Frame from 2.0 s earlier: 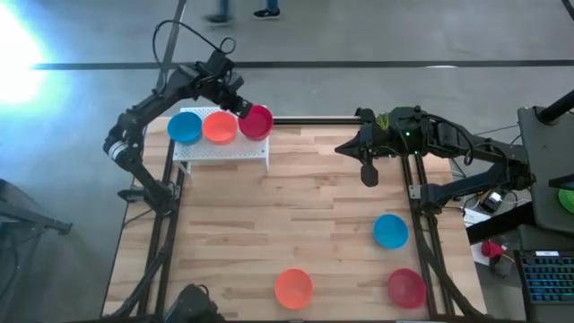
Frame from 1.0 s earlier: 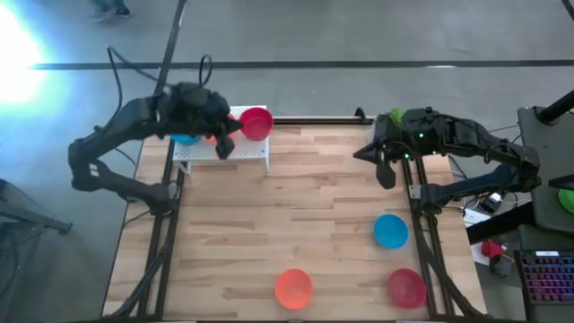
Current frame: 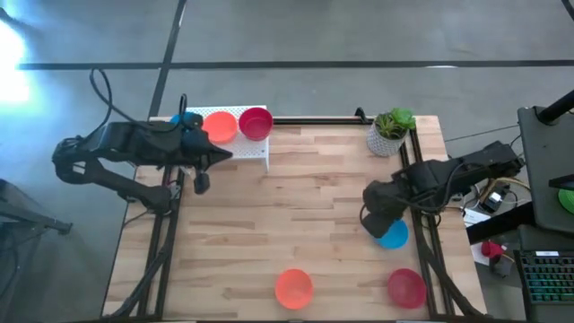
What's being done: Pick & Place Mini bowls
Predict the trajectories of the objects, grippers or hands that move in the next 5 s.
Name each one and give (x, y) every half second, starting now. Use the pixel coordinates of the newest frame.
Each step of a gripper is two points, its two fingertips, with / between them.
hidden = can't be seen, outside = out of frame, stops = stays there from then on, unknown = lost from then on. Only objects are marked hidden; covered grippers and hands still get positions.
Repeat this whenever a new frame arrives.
blue mini bowl: (390, 231) (390, 231) (390, 231) (391, 231) (380, 226) (356, 206) (320, 191) (289, 189) (274, 204) (272, 210) (272, 213)
robot's right gripper: (379, 224)/(379, 224) (375, 231)/(380, 227) (373, 238)/(381, 233) (373, 239)/(379, 235) (371, 235)/(371, 235) (343, 215)/(343, 215) (319, 203)/(319, 203) (293, 206)/(293, 206) (279, 214)/(279, 214) (283, 219)/(283, 219) (283, 220)/(283, 220)

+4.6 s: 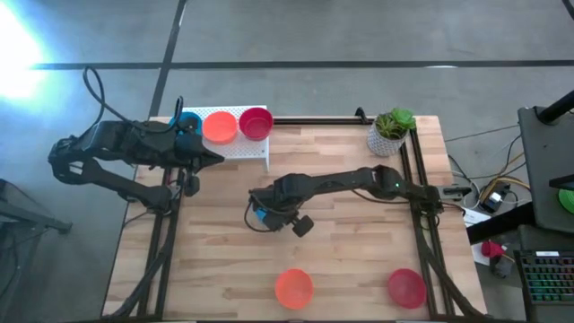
robot's left gripper: (223, 159)/(223, 159) (223, 159)/(223, 159) (223, 159)/(223, 159) (221, 167)/(221, 167) (225, 179)/(225, 179) (235, 181)/(239, 186) (250, 190)/(255, 193) (259, 196)/(264, 199) (260, 199)/(265, 203) (260, 203)/(263, 205) (261, 204)/(261, 204)
robot's right gripper: (283, 219)/(283, 219) (284, 221)/(282, 220) (288, 222)/(283, 217) (289, 209)/(287, 207) (299, 196)/(299, 196) (320, 184)/(320, 184) (335, 178)/(335, 178) (340, 179)/(340, 179) stops

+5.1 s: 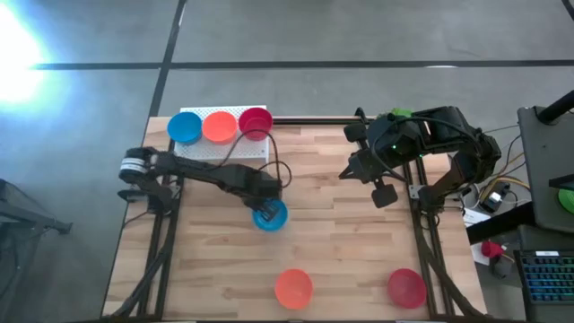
blue mini bowl: (270, 214) (257, 196) (217, 150) (187, 118) (182, 115) (182, 119) (183, 122) (185, 122) stops
robot's left gripper: (261, 203)/(261, 203) (248, 186)/(248, 186) (209, 146)/(209, 146) (173, 115)/(173, 115) (163, 109)/(163, 109) (161, 120)/(161, 120) (166, 120)/(166, 120) (170, 120)/(170, 120) (170, 120)/(171, 120) (169, 120)/(173, 121) (166, 116)/(171, 116)

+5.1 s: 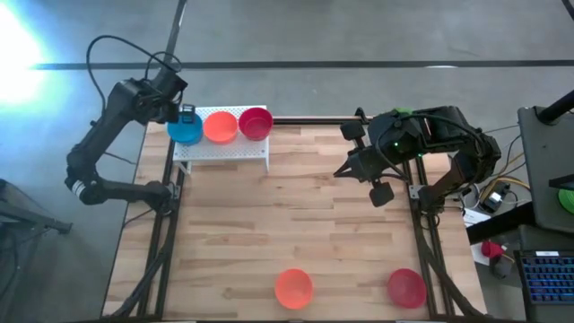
orange mini bowl: (293, 288) (293, 288) (293, 288) (293, 288) (293, 288) (293, 288) (293, 288) (293, 288) (293, 288) (284, 260) (275, 232)
robot's left gripper: (166, 114)/(171, 114) (172, 116)/(172, 116) (205, 144)/(205, 144) (236, 197)/(236, 197) (254, 225)/(254, 225) (272, 242)/(271, 249) (284, 260)/(284, 266) (290, 267)/(289, 273) (290, 271)/(290, 276) (285, 274)/(285, 274) (270, 221)/(270, 221)
robot's right gripper: (335, 176)/(335, 176) (342, 178)/(342, 178) (347, 190)/(347, 190) (344, 201)/(344, 201) (352, 204)/(352, 204) (374, 194)/(374, 194) stops

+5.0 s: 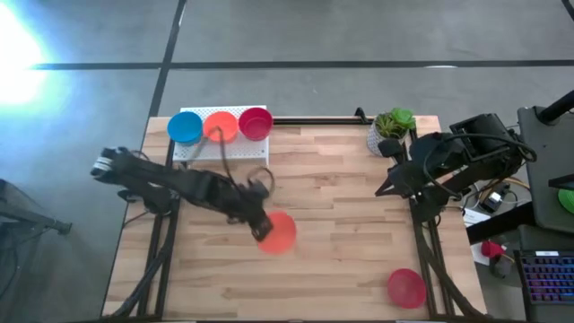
orange mini bowl: (275, 232) (247, 172) (223, 128) (219, 121) (221, 124) stops
robot's left gripper: (270, 221)/(270, 221) (235, 163)/(235, 163) (209, 126)/(209, 126) (204, 119)/(204, 119) (207, 120)/(207, 120) (204, 119)/(209, 120) (205, 110)/(209, 110) (218, 120)/(218, 120) (233, 139)/(233, 139) (236, 145)/(236, 145) (236, 145)/(236, 145)
robot's right gripper: (376, 196)/(376, 195) (376, 196)/(376, 196) (375, 196)/(375, 196) (372, 195)/(372, 195) (372, 195)/(372, 195) (372, 195)/(372, 195) (372, 195)/(372, 195) (385, 202)/(385, 202) (397, 231)/(397, 231) (396, 258)/(396, 258) (402, 256)/(401, 255)

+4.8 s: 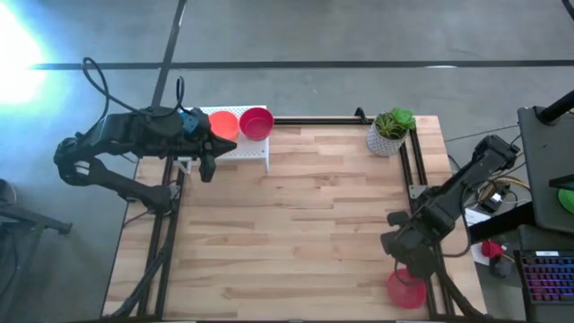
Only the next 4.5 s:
crimson mini bowl: (406, 288) (406, 288) (407, 289) (407, 293) (394, 286) (344, 250) (300, 219) (290, 220) stops
robot's left gripper: (236, 145)/(236, 145) (236, 145)/(236, 145) (236, 145)/(236, 145) (238, 145)/(238, 145) (236, 149)/(236, 149) (234, 156)/(234, 156) (230, 159)/(230, 159) stops
robot's right gripper: (400, 256)/(400, 256) (399, 269)/(396, 264) (399, 278)/(394, 272) (397, 283)/(397, 283) (388, 273)/(388, 273) (337, 222)/(337, 222) (306, 210)/(306, 210) (297, 211)/(297, 211) stops

